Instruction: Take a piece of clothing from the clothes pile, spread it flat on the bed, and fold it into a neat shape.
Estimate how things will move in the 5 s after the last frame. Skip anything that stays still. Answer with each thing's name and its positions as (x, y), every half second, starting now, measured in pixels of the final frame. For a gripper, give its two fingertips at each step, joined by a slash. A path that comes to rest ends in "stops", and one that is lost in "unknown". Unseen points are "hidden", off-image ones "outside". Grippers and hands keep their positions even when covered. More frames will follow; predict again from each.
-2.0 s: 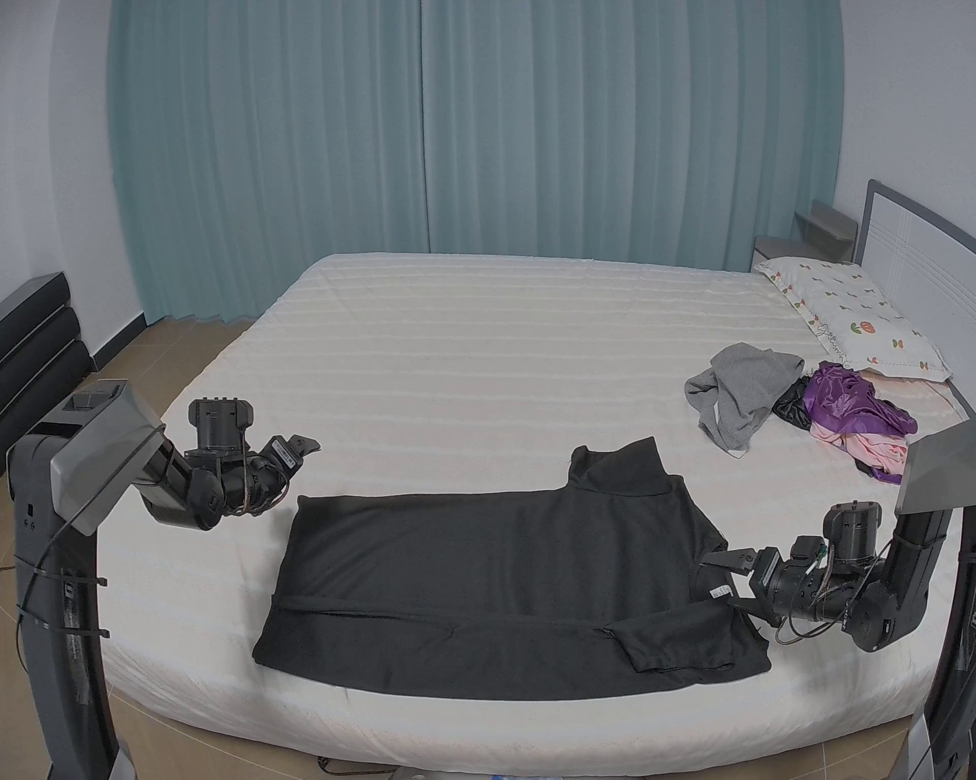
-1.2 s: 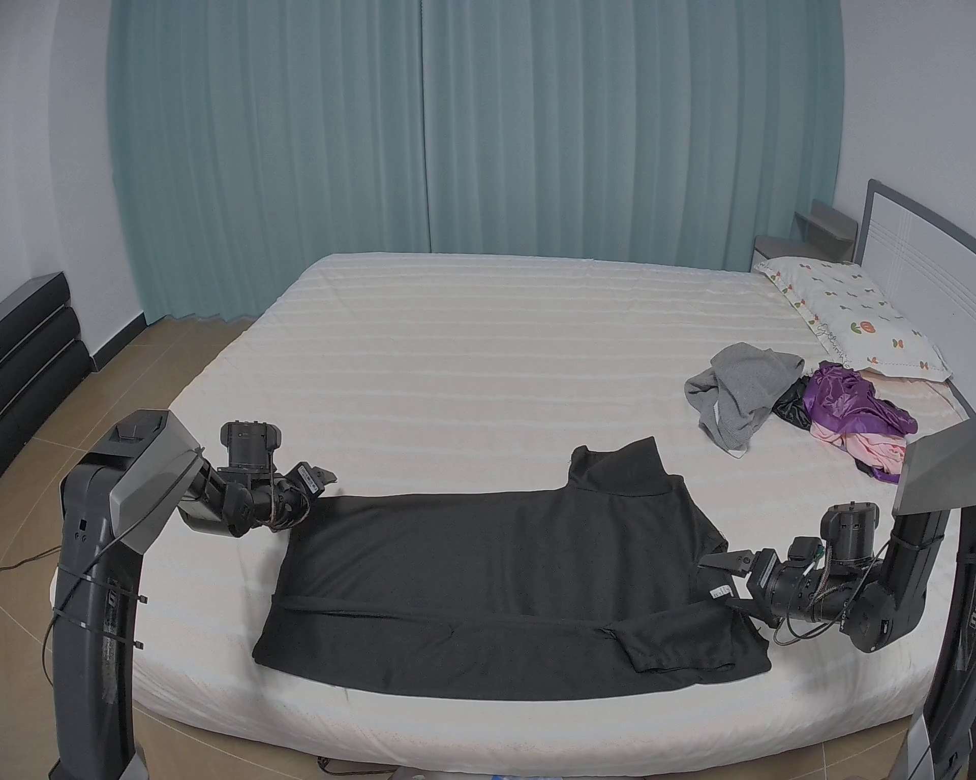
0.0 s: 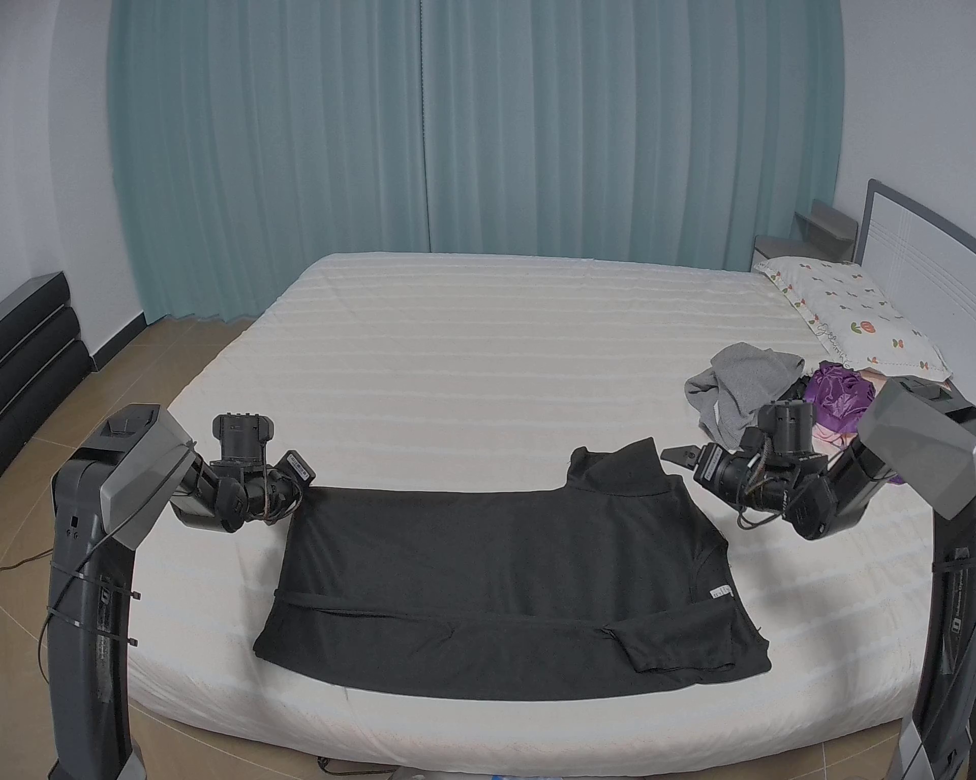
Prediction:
black shirt: (520, 585) (520, 586) (520, 587) (520, 585) (519, 580) (518, 581) (517, 583) (516, 585) (515, 592) (515, 603) (515, 613)
robot's left gripper: (305, 485)/(308, 483) (306, 491)/(308, 488) (307, 492)/(309, 489) (306, 489)/(309, 486) (299, 476)/(302, 473) (292, 471)/(295, 469) (292, 470)/(294, 467) (293, 488)/(295, 485) (291, 494)/(294, 491) (283, 502)/(286, 500) (279, 543)/(282, 542)
robot's right gripper: (664, 457)/(704, 486) (648, 451)/(692, 475) (642, 461)/(686, 483) (674, 475)/(676, 476) (683, 461)/(685, 463) (685, 454)/(687, 455) (691, 450)/(693, 452) (694, 464)/(696, 466) (695, 479)/(698, 481) (710, 501)/(712, 503) (716, 541)/(718, 543)

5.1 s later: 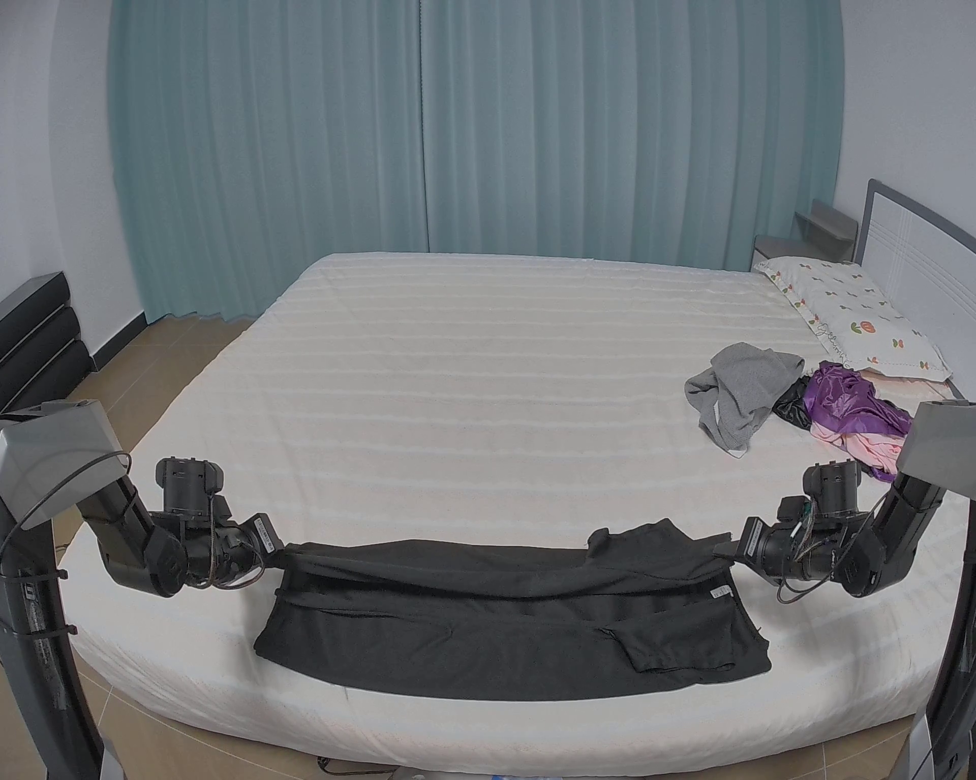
robot's left gripper: (278, 548)/(281, 547) (264, 582)/(292, 566) (261, 553)/(307, 523) (294, 552)/(316, 539) (293, 530)/(296, 528) (291, 523)/(293, 520) (283, 511)/(286, 508) (259, 550)/(297, 508) (258, 592)/(305, 553) (278, 583)/(281, 581) (270, 564)/(273, 562)
robot's right gripper: (717, 551)/(719, 552) (713, 572)/(738, 583) (706, 529)/(743, 556) (704, 531)/(742, 559) (695, 531)/(734, 557) (712, 544)/(715, 547) (720, 536)/(723, 539) (709, 518)/(744, 553) (721, 531)/(755, 569) (721, 537)/(756, 575) (709, 544)/(748, 582)

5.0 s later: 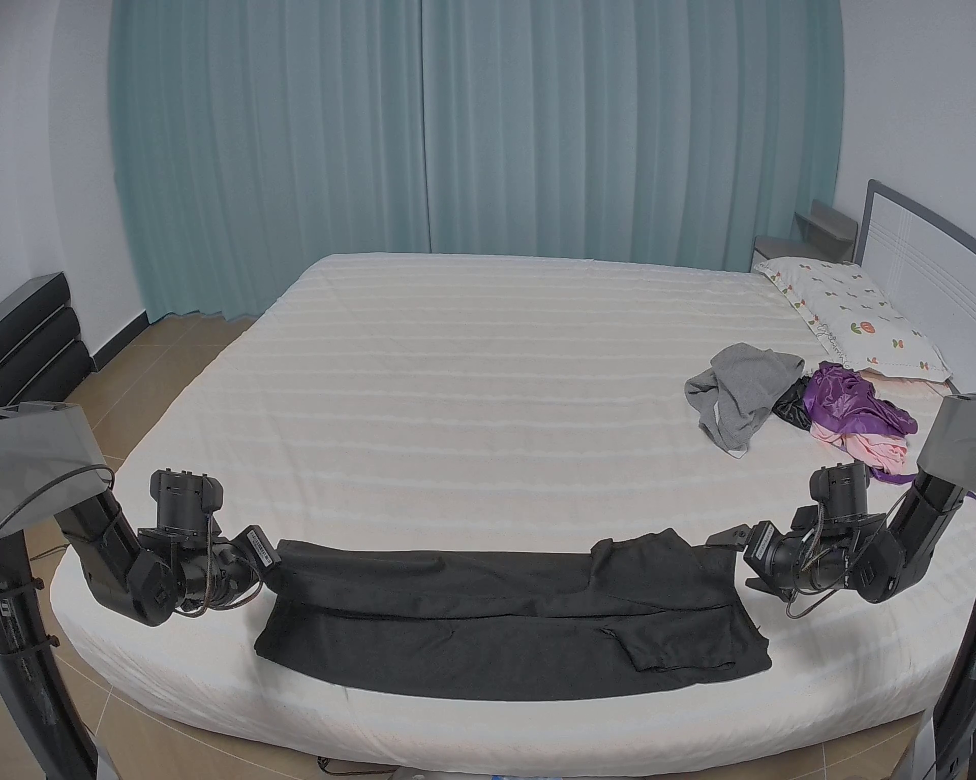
black shirt: (514, 619) (514, 619) (513, 618) (511, 608) (510, 597) (512, 605) (513, 612) (514, 617) (514, 617) (514, 617) (512, 606)
robot's left gripper: (270, 564)/(273, 562) (272, 557)/(274, 554) (272, 557)/(274, 554) (263, 521)/(265, 518) (269, 498)/(271, 496) (270, 559)/(273, 556) (265, 599)/(310, 567) (258, 586)/(303, 570) (270, 590)/(311, 575) (280, 583)/(282, 582) (270, 533)/(272, 531)
robot's right gripper: (709, 544)/(748, 582) (697, 571)/(741, 605) (710, 585)/(716, 589) (723, 527)/(724, 529) (725, 501)/(727, 503) (726, 549)/(728, 551) (721, 561)/(723, 564) (720, 564)/(721, 566) (716, 567)/(718, 570) (718, 565)/(720, 567) (724, 536)/(726, 538)

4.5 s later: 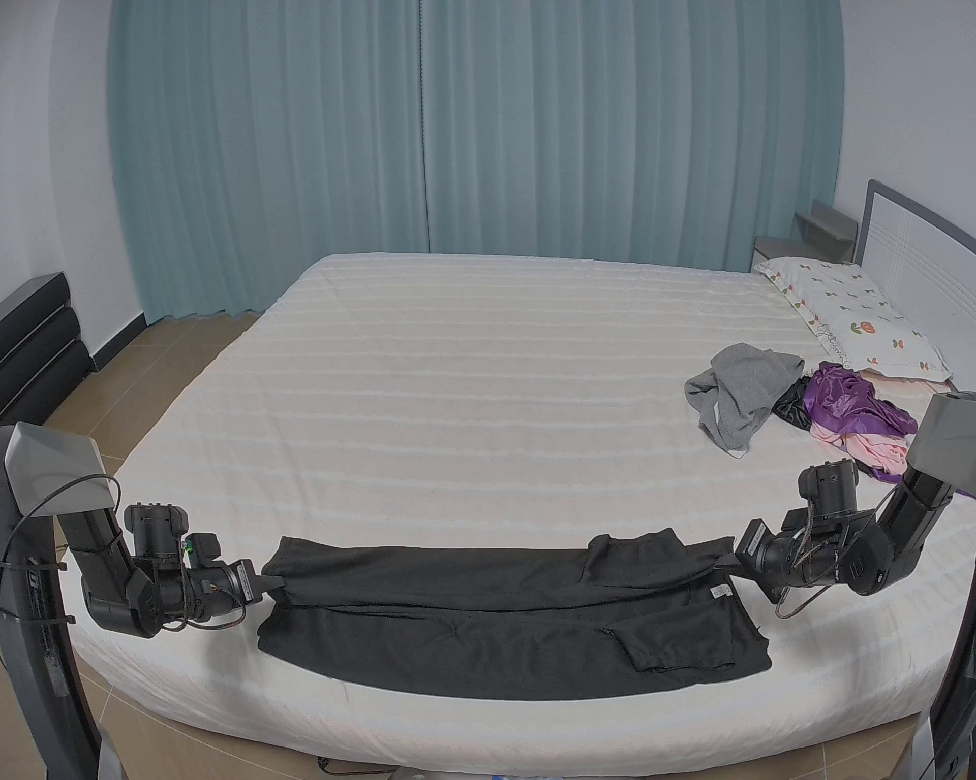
black shirt: (514, 617) (512, 606) (511, 596) (509, 585) (511, 593) (513, 608) stops
robot's left gripper: (280, 583)/(282, 582) (270, 533)/(272, 531) (270, 480)/(272, 477) (286, 474)/(288, 472) (287, 489)/(289, 486) (278, 531)/(280, 528) (268, 563)/(293, 541) (262, 539)/(303, 502) (284, 538)/(321, 514) (293, 528)/(295, 526) (288, 521)/(290, 518)
robot's right gripper: (718, 565)/(720, 567) (724, 536)/(726, 538) (725, 487)/(727, 489) (722, 479)/(723, 482) (719, 495)/(721, 498) (724, 547)/(726, 549) (709, 566)/(735, 583) (707, 523)/(748, 555) (701, 523)/(743, 553) (703, 536)/(722, 548) (720, 529)/(723, 531)

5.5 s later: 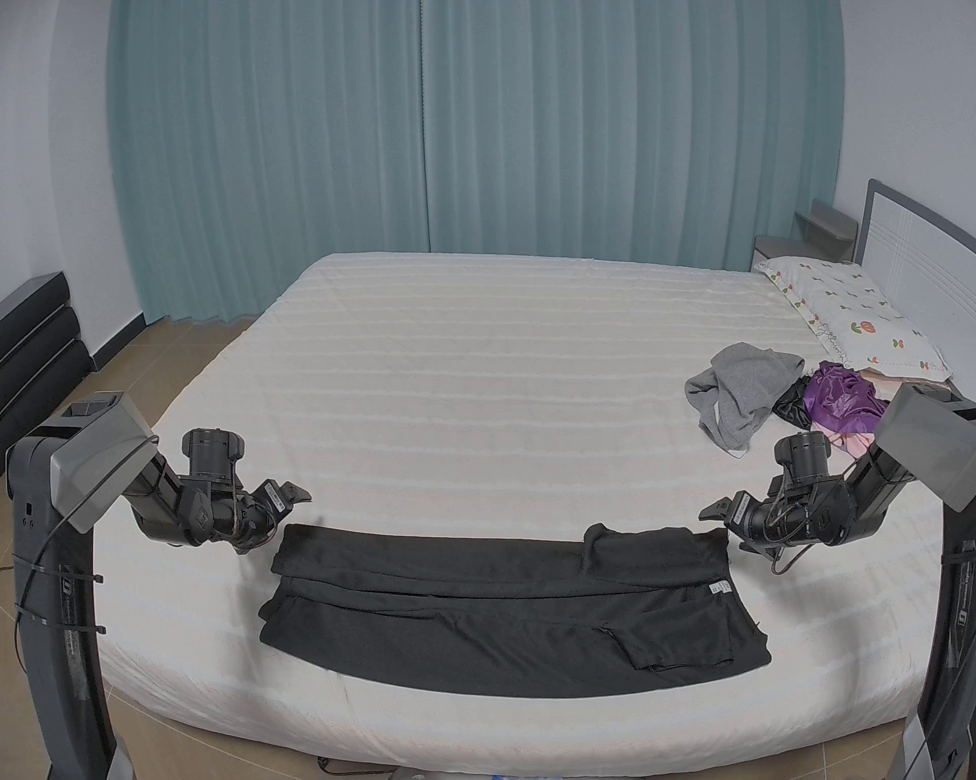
black shirt: (512, 611) (512, 611) (512, 605) (512, 580) stops
robot's left gripper: (267, 537)/(307, 500) (247, 562)/(284, 516) (250, 591)/(286, 542) (248, 601)/(292, 562) (267, 603)/(307, 575) (278, 602)/(281, 600) (275, 605)/(278, 603) (274, 606)/(277, 604) (270, 602)/(272, 600) (261, 611)/(264, 610) (255, 621)/(258, 619)
robot's right gripper: (704, 518)/(742, 546) (723, 525)/(759, 566) (731, 546)/(761, 593) (731, 558)/(761, 604) (721, 570)/(754, 614) (718, 600)/(759, 637) (715, 606)/(758, 639) (726, 617)/(731, 621) (739, 611)/(742, 613) (747, 607)/(750, 609) (751, 612)/(753, 614)

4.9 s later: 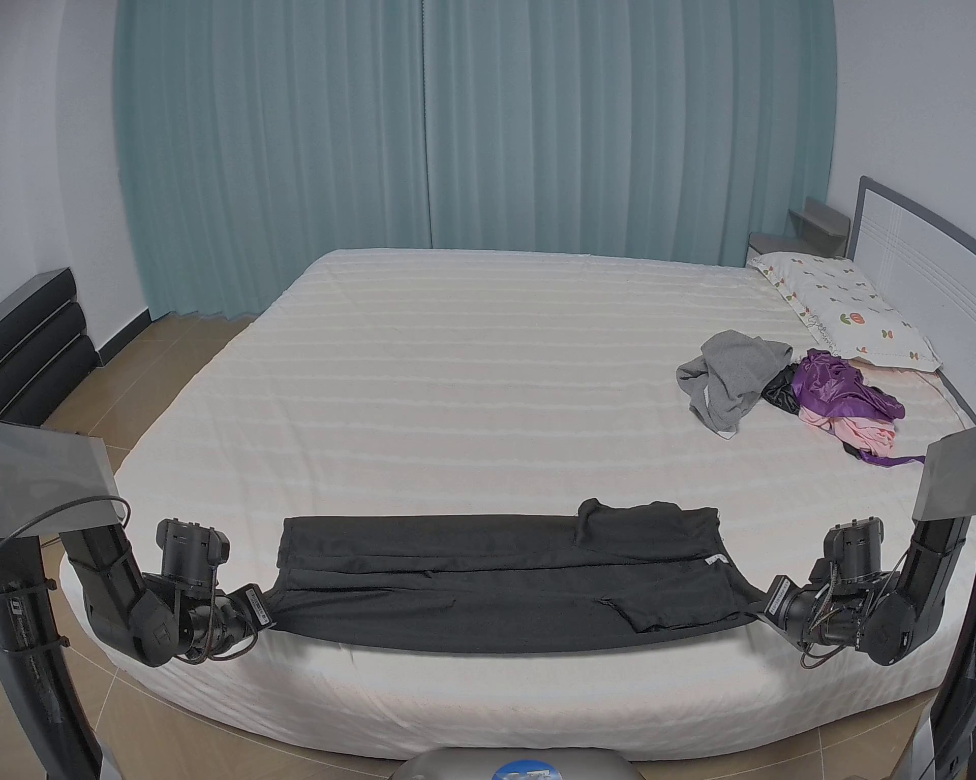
robot's left gripper: (255, 618)/(258, 616) (246, 638)/(279, 624) (246, 611)/(296, 578) (283, 583)/(330, 548) (280, 596)/(331, 566) (292, 579)/(316, 565) (291, 554)/(294, 552) (284, 556)/(286, 554) stops
robot's right gripper: (751, 610)/(753, 612) (744, 628)/(754, 635) (747, 582)/(786, 614) (751, 561)/(787, 596) (746, 565)/(782, 600) (733, 565)/(771, 597) (703, 543)/(743, 569) (678, 554)/(721, 572) (677, 567)/(723, 574) (677, 579)/(723, 582) (705, 578)/(708, 578)

